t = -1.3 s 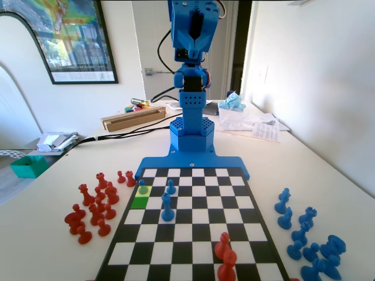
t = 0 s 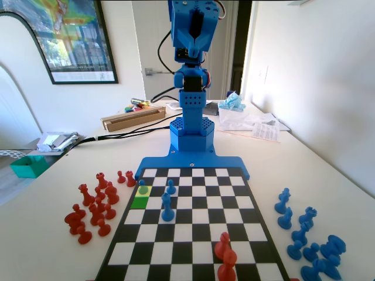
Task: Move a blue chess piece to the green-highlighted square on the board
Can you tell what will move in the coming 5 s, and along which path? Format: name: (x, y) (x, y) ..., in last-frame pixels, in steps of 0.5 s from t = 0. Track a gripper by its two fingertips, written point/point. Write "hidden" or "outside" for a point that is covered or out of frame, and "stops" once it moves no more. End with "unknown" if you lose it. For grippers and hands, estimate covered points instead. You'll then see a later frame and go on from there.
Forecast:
gripper: (189, 67)/(189, 67) (189, 67)/(189, 67) (193, 63)/(193, 63) (162, 74)/(162, 74) (121, 135)/(121, 135) (124, 166)/(125, 167) (123, 183)/(128, 186) (128, 191)/(135, 195) (130, 198)/(137, 203) (138, 201)/(146, 205) (135, 202)/(142, 205)

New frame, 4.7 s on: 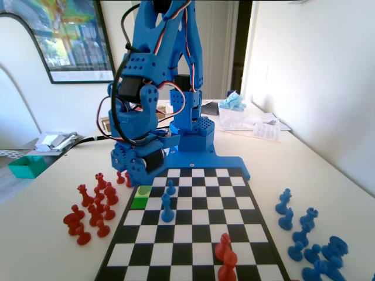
blue chess pawn: (143, 187) (143, 187) (139, 188) (137, 193) (132, 200) (138, 200) stops
gripper: (137, 202)/(145, 206) (135, 202)/(141, 205) (134, 202)/(135, 203) (129, 203)/(130, 203) (126, 214)/(127, 215) (133, 214)/(134, 215) (134, 214)/(142, 219) (125, 187)/(136, 192) (148, 107)/(161, 108) (180, 80)/(190, 80) (190, 75)/(195, 76)

